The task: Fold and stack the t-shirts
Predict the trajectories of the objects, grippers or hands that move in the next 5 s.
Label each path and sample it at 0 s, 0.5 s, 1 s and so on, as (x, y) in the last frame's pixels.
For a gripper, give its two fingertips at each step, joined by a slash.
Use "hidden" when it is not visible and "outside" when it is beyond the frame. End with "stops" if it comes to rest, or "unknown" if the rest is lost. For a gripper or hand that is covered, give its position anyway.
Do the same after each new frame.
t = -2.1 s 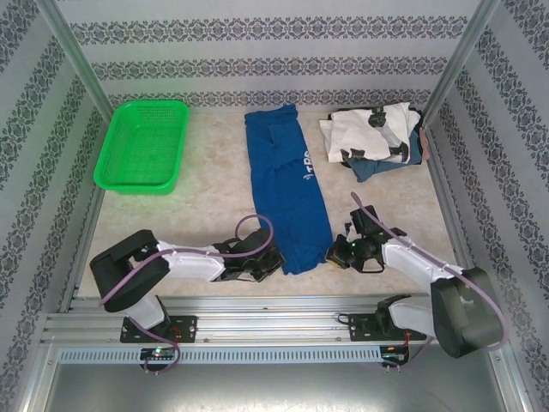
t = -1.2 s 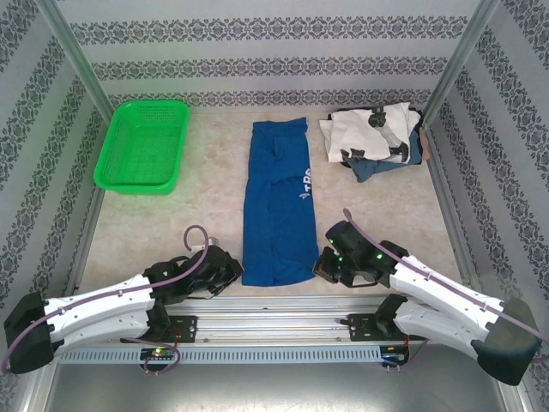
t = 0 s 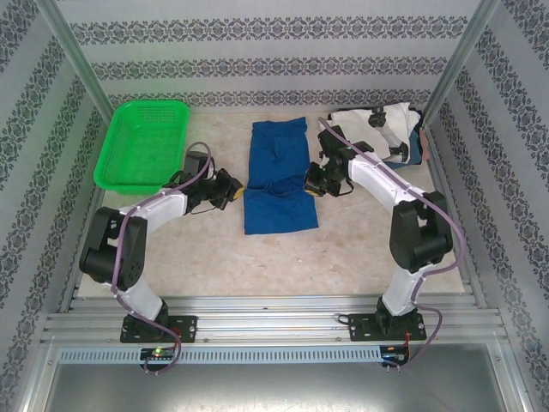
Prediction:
blue printed t-shirt: (280, 178) (280, 174) (280, 174) (280, 174) (280, 174) (280, 180) (279, 186) (279, 193) (281, 185) (283, 177) (288, 169)
robot's left gripper: (242, 188)/(243, 188) (246, 178)/(246, 177) (242, 161)/(247, 149) (239, 212)/(250, 199) (248, 223)/(257, 211) (251, 215)/(252, 215) (241, 245)/(242, 244) (243, 188)/(243, 187) (247, 170)/(247, 170) (252, 152)/(252, 151) (261, 137)/(261, 137)
robot's right gripper: (308, 191)/(309, 191) (310, 181)/(311, 181) (306, 153)/(318, 160) (313, 215)/(327, 225) (307, 213)/(318, 221) (313, 219)/(313, 220) (310, 252)/(311, 253) (311, 194)/(312, 194) (313, 176)/(313, 176) (317, 167)/(318, 168) (323, 165)/(324, 165)

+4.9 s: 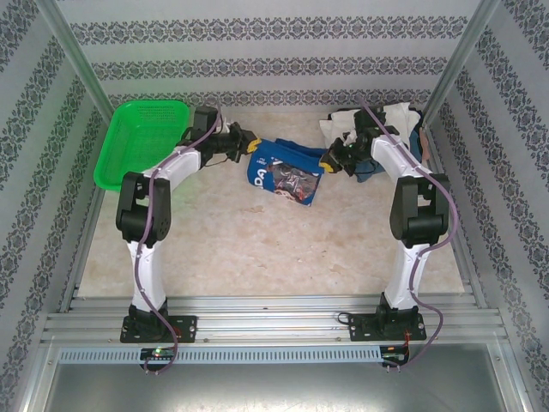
blue printed t-shirt: (287, 171) (292, 164) (295, 163) (295, 163) (295, 163) (296, 161) (292, 165) (269, 180) (259, 187) stops
robot's left gripper: (258, 141)/(259, 141) (272, 130)/(272, 130) (269, 134)/(273, 119) (256, 103)/(261, 95) (267, 159)/(269, 157) (274, 135)/(282, 127) (280, 152)/(294, 144) (248, 183)/(265, 177) (208, 141)/(230, 127) (205, 180)/(226, 167) (202, 186)/(222, 172)
robot's right gripper: (322, 166)/(322, 166) (329, 162)/(329, 162) (334, 141)/(341, 152) (319, 158)/(321, 161) (302, 163)/(303, 165) (304, 142)/(312, 151) (318, 155)/(332, 167) (304, 177)/(319, 188) (287, 191)/(304, 201) (275, 191)/(293, 198) (273, 189)/(284, 191)

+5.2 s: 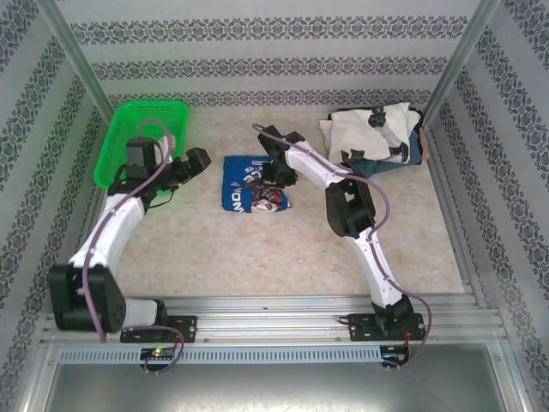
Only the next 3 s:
blue printed t-shirt: (255, 184) (293, 156) (336, 137) (352, 134) (367, 131) (373, 130) (373, 130)
robot's left gripper: (190, 173)/(210, 159) (179, 170)/(200, 158) (172, 179)/(195, 165) (165, 183)/(190, 170) (158, 184)/(184, 171) (134, 210)/(162, 196) (148, 209)/(175, 202)
robot's right gripper: (276, 186)/(276, 186) (307, 147)/(308, 146) (345, 122)/(346, 122) (389, 117)/(390, 117) (418, 120)/(440, 134) (355, 185)/(385, 190) (356, 193)/(385, 195)

